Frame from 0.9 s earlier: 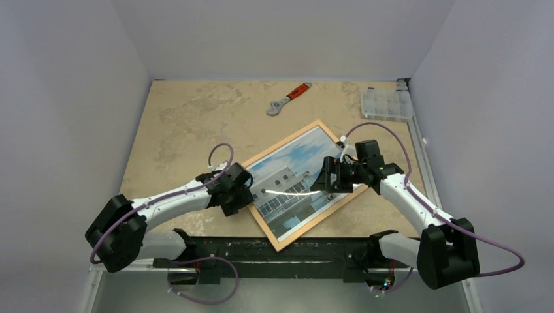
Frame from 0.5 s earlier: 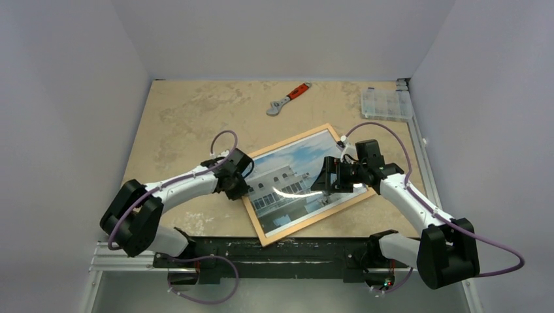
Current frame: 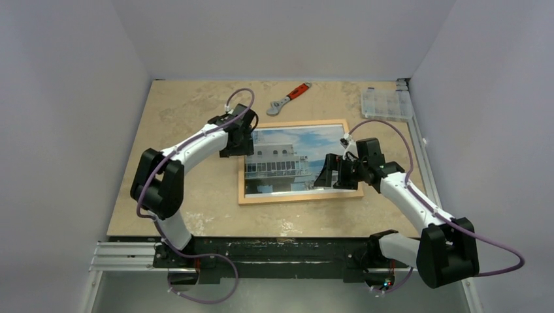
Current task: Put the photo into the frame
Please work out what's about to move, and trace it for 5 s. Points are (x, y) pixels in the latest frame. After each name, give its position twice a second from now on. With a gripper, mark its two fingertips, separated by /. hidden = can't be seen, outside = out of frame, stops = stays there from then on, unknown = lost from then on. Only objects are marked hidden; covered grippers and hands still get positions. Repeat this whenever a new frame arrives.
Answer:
robot's left gripper: (230, 156)/(246, 154) (224, 196)/(240, 191) (230, 194)/(245, 188) (232, 189)/(247, 184) (224, 187)/(243, 181) (218, 178)/(236, 177) (204, 168)/(227, 171) (180, 169)/(205, 167) (172, 151)/(196, 146) (181, 143)/(205, 143) (181, 143)/(205, 143)
robot's right gripper: (316, 183)/(332, 185) (340, 159)/(362, 165) (337, 167)/(356, 175) (333, 175)/(350, 182) (334, 175)/(351, 183) (335, 160)/(351, 164) (347, 146)/(368, 151) (359, 160)/(383, 164) (357, 152)/(380, 155) (354, 141)/(377, 143) (354, 142)/(377, 144)

